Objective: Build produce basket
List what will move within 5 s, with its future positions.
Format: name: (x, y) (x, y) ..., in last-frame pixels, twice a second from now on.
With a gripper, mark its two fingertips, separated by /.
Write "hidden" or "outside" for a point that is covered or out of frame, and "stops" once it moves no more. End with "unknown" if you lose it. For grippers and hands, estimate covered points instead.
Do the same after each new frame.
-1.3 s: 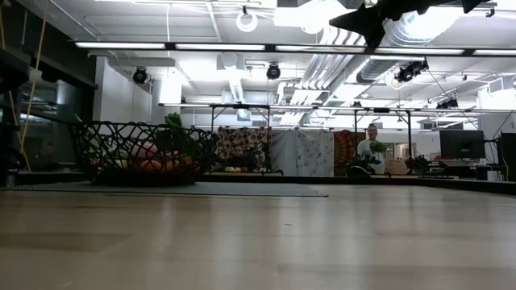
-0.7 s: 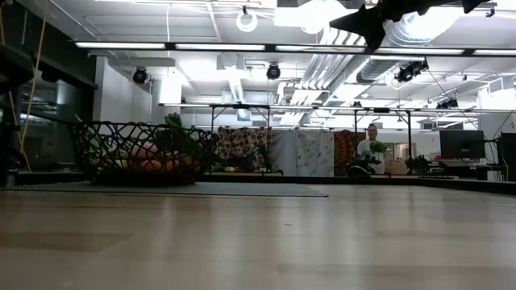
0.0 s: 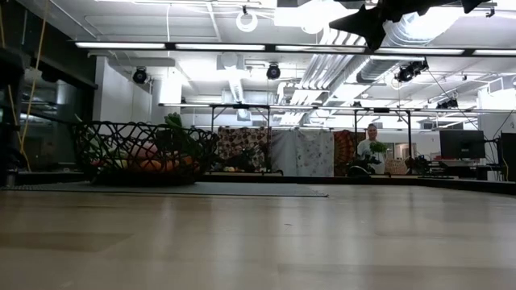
dark green round vegetable: hidden hidden hidden hidden hidden hidden (246, 2) (241, 12) (204, 62) (161, 118) (156, 138)
robot's left gripper: outside outside outside (28, 13)/(28, 13) outside outside outside outside (204, 51)/(204, 51) (153, 109)/(153, 109) (157, 126)/(157, 126)
robot's right gripper: (332, 1)/(328, 26) (332, 1)/(328, 26) (333, 2)/(329, 27) (333, 2)/(329, 27) outside/(328, 23) outside/(325, 10) outside/(325, 5) outside/(325, 5) outside/(324, 9) outside/(325, 11) outside/(325, 13)

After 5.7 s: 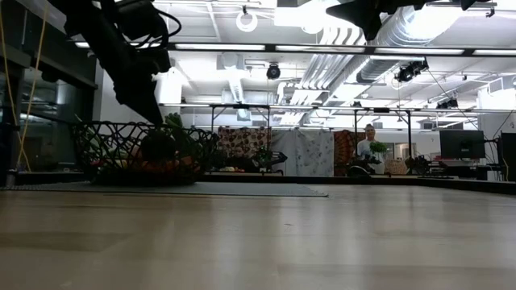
robot's left gripper: (159, 125)/(161, 124) (173, 96)/(178, 91) (188, 5)/outside outside (195, 5)/outside (179, 32)/(176, 7) outside outside outside outside outside

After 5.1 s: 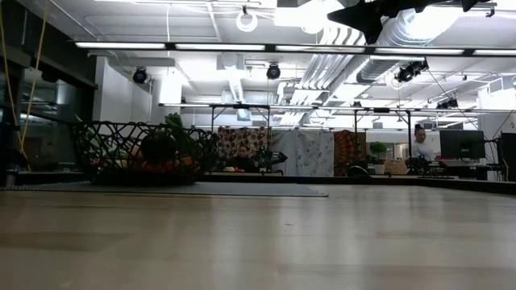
yellow round fruit: hidden hidden hidden hidden hidden hidden (190, 47) (129, 104) (118, 136) (122, 145) (124, 148)
robot's left gripper: outside outside (149, 13)/outside outside outside outside (192, 53)/(200, 46) (132, 102)/(140, 102) (125, 140)/(135, 142) (127, 143)/(139, 144) (126, 142)/(142, 144)
robot's right gripper: outside/(326, 18) outside/(326, 20) outside/(326, 21) outside/(324, 7) outside outside outside/(323, 0) stops

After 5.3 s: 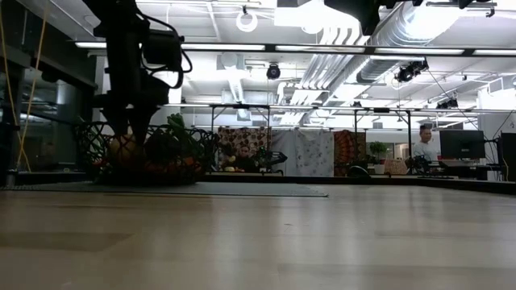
robot's left gripper: (125, 143)/(141, 144) (127, 133)/(143, 132) (150, 80)/(168, 71) (182, 45)/(195, 29) outside outside outside outside outside (139, 7)/(139, 7) (136, 43)/(136, 43)
robot's right gripper: outside/(324, 3) outside/(324, 4) outside/(324, 4) outside/(324, 4) outside/(324, 4) outside outside outside outside outside outside

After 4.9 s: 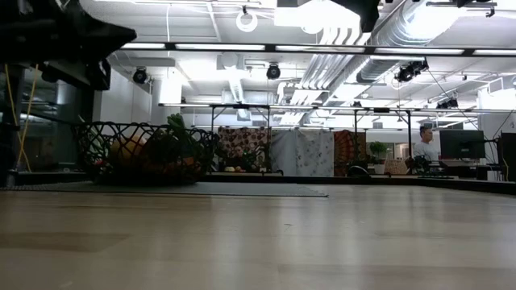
robot's left gripper: (137, 34)/(137, 34) (136, 57)/(136, 57) (136, 62)/(136, 62) stops
robot's right gripper: outside outside outside/(346, 6) outside outside/(396, 7) (407, 31)/(395, 53) (413, 60)/(398, 77) (409, 59)/(395, 74) (415, 61)/(399, 77) (409, 68)/(408, 69) (404, 73)/(404, 74)

